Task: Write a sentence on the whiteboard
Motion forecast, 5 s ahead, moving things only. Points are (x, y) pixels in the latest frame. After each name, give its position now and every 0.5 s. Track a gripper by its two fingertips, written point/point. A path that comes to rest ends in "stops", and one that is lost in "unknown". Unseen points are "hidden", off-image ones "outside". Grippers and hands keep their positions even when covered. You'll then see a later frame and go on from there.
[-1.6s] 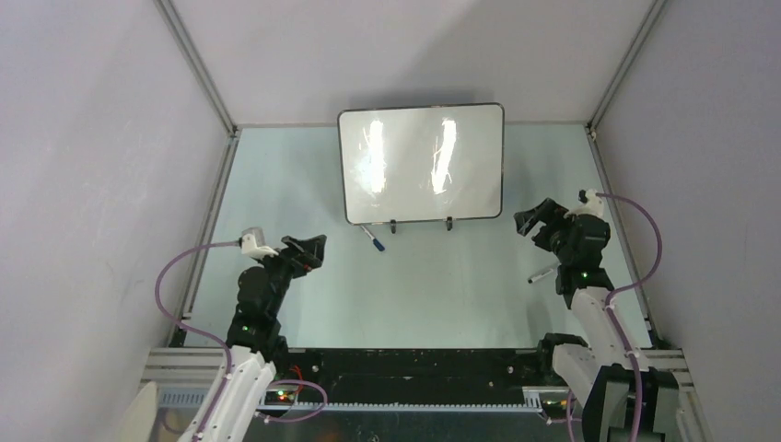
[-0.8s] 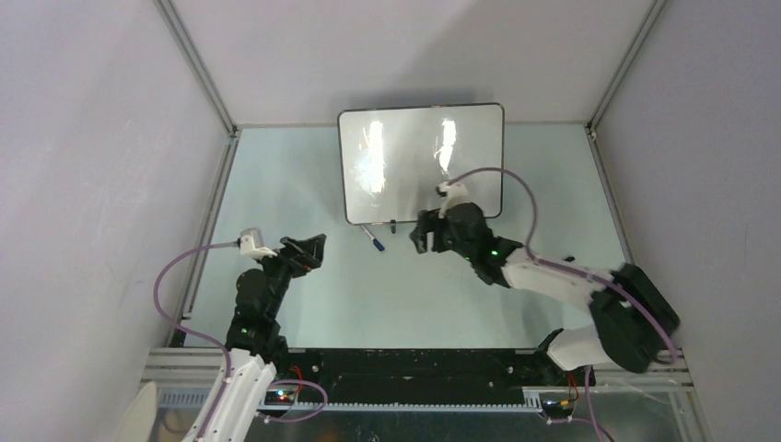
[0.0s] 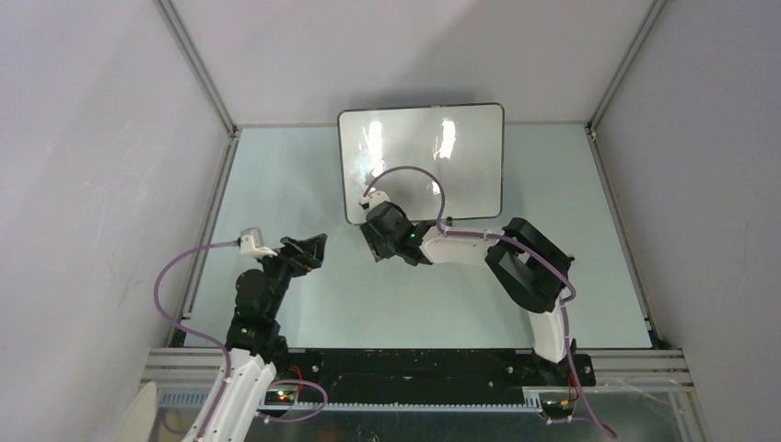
white marker with blue tip: hidden hidden hidden (353, 265) (355, 262) (350, 269) (353, 270) (359, 274) (370, 266) (388, 245) (389, 231)
blue marker cap: hidden hidden hidden (370, 280) (370, 278) (364, 283) (367, 286) (369, 293) (378, 288) (395, 273) (392, 259)
robot's left gripper: (301, 242)/(323, 234) (301, 242)/(323, 234) (301, 242)/(323, 234) (317, 254)/(332, 240) (333, 254)/(338, 242) (339, 253)/(342, 245) (340, 250)/(340, 250) (350, 251)/(350, 251) (353, 250)/(356, 248) (358, 252)/(369, 258) (376, 254)/(390, 267)
robot's right gripper: (375, 249)/(389, 241) (377, 247)/(381, 245) (366, 270)/(366, 270) (380, 282)/(380, 282) (375, 279)/(375, 279) (369, 283)/(369, 283) (363, 288)/(375, 278) (355, 276)/(368, 266) (358, 267)/(358, 267) (404, 240)/(404, 240) (382, 237)/(382, 237)

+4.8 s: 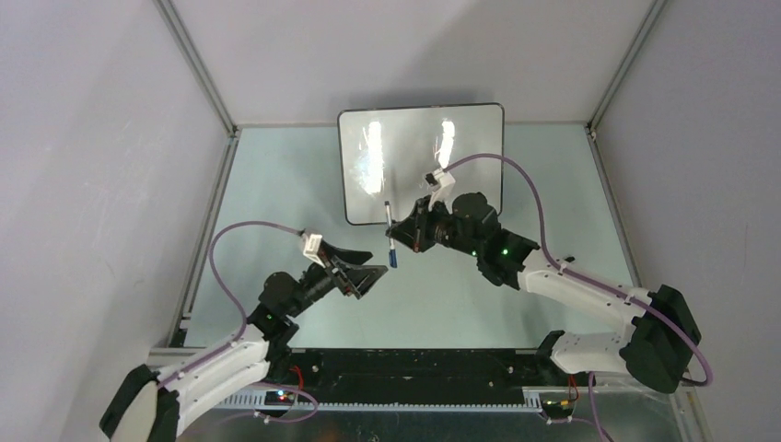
white marker with blue tip: (389, 230) (388, 234) (386, 238) (384, 242) (384, 243) (384, 243) (383, 243) (383, 242) (390, 258) (392, 265) (388, 260)
blue marker cap: (393, 258) (391, 260) (390, 263) (388, 266) (388, 267) (388, 267) (387, 267) (386, 267) (395, 283) stops
robot's left gripper: (372, 253)/(386, 266) (384, 255)/(394, 265) (392, 264)/(394, 266) (393, 266)/(393, 266) (393, 267)/(393, 267) (393, 268)/(393, 268) (393, 268)/(393, 268) (390, 262)/(397, 274) (378, 246)/(391, 259) (382, 243)/(390, 249) (388, 248)/(388, 248)
robot's right gripper: (389, 231)/(389, 231) (382, 245)/(382, 245) (381, 242)/(381, 242) (378, 240)/(385, 235) (378, 241)/(389, 233) (390, 247)/(400, 240) (381, 252)/(389, 246) (384, 248)/(384, 248) (395, 261)/(395, 261) (394, 273)/(394, 273) (392, 273)/(394, 272)

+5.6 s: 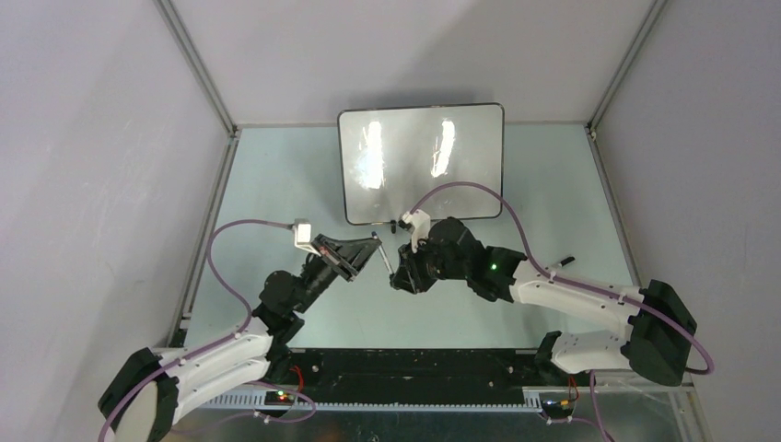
white marker with blue tip: (383, 255) (389, 259) (399, 248) (405, 260) (400, 269) (390, 271) (386, 271) (382, 273) (377, 271) (371, 271) (362, 259)
blue marker cap: (394, 281) (400, 284) (416, 270) (428, 277) (426, 284) hidden hidden hidden hidden hidden hidden
robot's left gripper: (377, 238)/(377, 238) (374, 236)/(382, 239) (374, 245)/(386, 244) (367, 250)/(378, 249) (378, 252)/(385, 249) (386, 262)/(391, 261) (391, 275)/(395, 274) (394, 279)/(394, 279) (381, 274)/(382, 274) (370, 267)/(371, 267) (361, 257)/(362, 256)
robot's right gripper: (392, 283)/(395, 279) (400, 283)/(400, 283) (416, 271)/(416, 271) (431, 277)/(431, 277) (424, 284)/(424, 284) (417, 285)/(417, 285) (415, 282)/(415, 282) (416, 286)/(416, 286) (406, 282)/(406, 282) (405, 278)/(405, 278) (444, 273)/(444, 273)

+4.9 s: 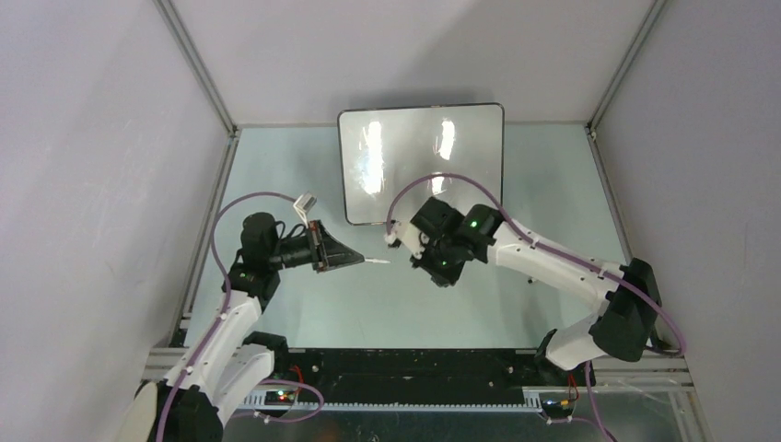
white marker with blue tip: (365, 260) (342, 250) (330, 247) (322, 244) (322, 244) (324, 245) (329, 240) (331, 229) (329, 212) (327, 194) (331, 187)
blue marker cap: hidden (476, 256) (489, 256) stops
robot's left gripper: (362, 257)/(363, 257) (341, 247)/(342, 247) (324, 239)/(326, 239) (323, 242)/(324, 242) (324, 242)/(325, 242) (324, 243)/(326, 243) (327, 239)/(329, 238) (320, 209)/(321, 208) (316, 187)/(318, 186) (326, 190)/(328, 190) (331, 188)/(332, 188)
robot's right gripper: (441, 280)/(441, 280) (476, 253)/(476, 253) (491, 250)/(491, 250) (498, 253)/(498, 253) (481, 250)/(513, 249) (496, 185)/(528, 189) (512, 140)/(535, 147) (529, 84)/(548, 92) (520, 107)/(537, 112) (515, 121)/(528, 125) (511, 128)/(520, 130)

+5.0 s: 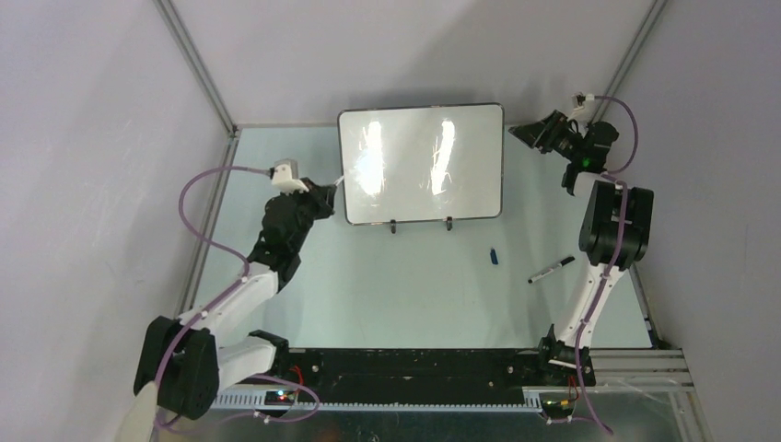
white marker with blue tip: (332, 187) (336, 169) (337, 170) (337, 171) (338, 171) (339, 168) (340, 165) (339, 160) (335, 149) (334, 134) (340, 139)
robot's left gripper: (332, 185)/(333, 185) (338, 166)/(340, 165) (340, 166)/(342, 166) (341, 167)/(342, 167) (341, 168)/(343, 168) (344, 152)/(346, 152) (345, 159)/(346, 159) (342, 162)/(344, 162) (337, 154)/(339, 153) (335, 137)/(336, 136) (343, 136)/(345, 135)
robot's right gripper: (510, 129)/(519, 131) (498, 122)/(501, 121) (495, 124)/(496, 124) (495, 125)/(496, 125) (491, 131)/(491, 131) (491, 138)/(491, 138) (491, 141)/(491, 141) (491, 149)/(491, 149) stops

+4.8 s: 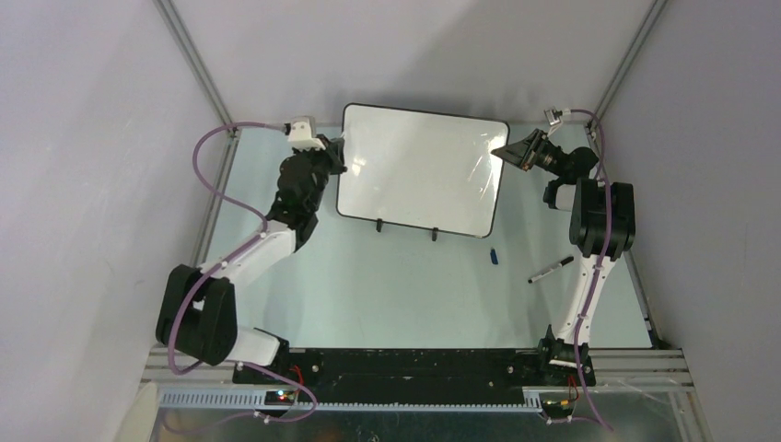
white marker with blue tip: (338, 142) (345, 134) (348, 130) (350, 127) (351, 126) (352, 125) (354, 123) (351, 123) stops
robot's left gripper: (340, 139)/(341, 139) (348, 125)/(350, 125) (357, 128)/(358, 128) (359, 126)/(361, 126) (358, 125)/(360, 125) (358, 121)/(360, 121) (359, 120)/(361, 120) (357, 121)/(358, 121) (353, 119)/(355, 119) (351, 119)/(353, 119) (349, 125)/(351, 125)

